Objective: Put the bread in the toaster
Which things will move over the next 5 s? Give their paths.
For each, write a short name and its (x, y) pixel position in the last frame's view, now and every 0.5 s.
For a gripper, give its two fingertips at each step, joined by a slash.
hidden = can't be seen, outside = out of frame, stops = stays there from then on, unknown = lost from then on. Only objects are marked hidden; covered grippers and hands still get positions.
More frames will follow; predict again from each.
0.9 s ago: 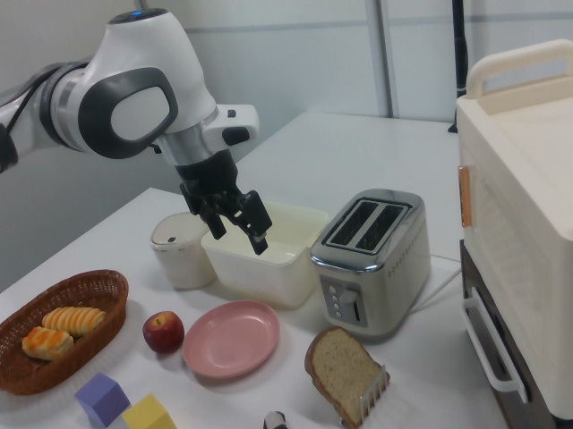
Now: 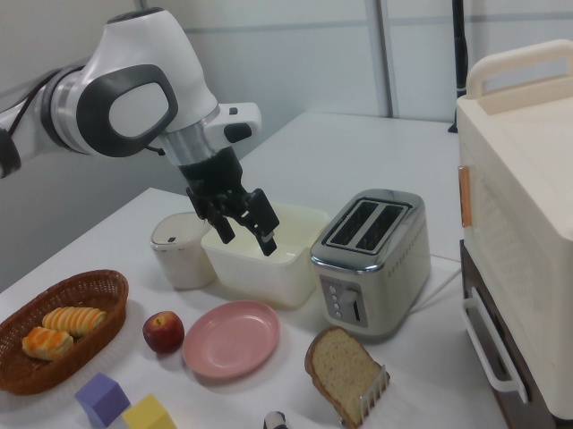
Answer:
slice of bread: (346, 375) (346, 375) (346, 375) (347, 375) (348, 375) (351, 370) (365, 328) (370, 284) (362, 238) (352, 202) (334, 203)
gripper: (271, 252)/(233, 241) (306, 279)/(268, 265) (341, 335)/(303, 321) (345, 353)/(307, 341) (334, 353)/(326, 351) (336, 350)/(331, 349) (350, 307)/(346, 306) (350, 263)/(346, 262) (336, 223)/(333, 222) (334, 188)/(330, 187) (314, 183)/(310, 183)

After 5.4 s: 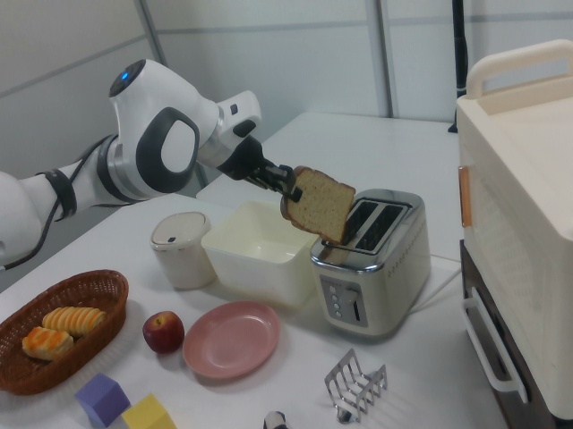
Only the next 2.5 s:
slice of bread: (318, 204) (324, 207) (331, 210) (337, 214) (345, 222) (351, 228)
gripper: (299, 196)/(296, 196) (312, 196)/(308, 195) (319, 203)/(316, 202) (326, 212)/(309, 211) (332, 211)/(297, 208) (273, 206)/(240, 194)

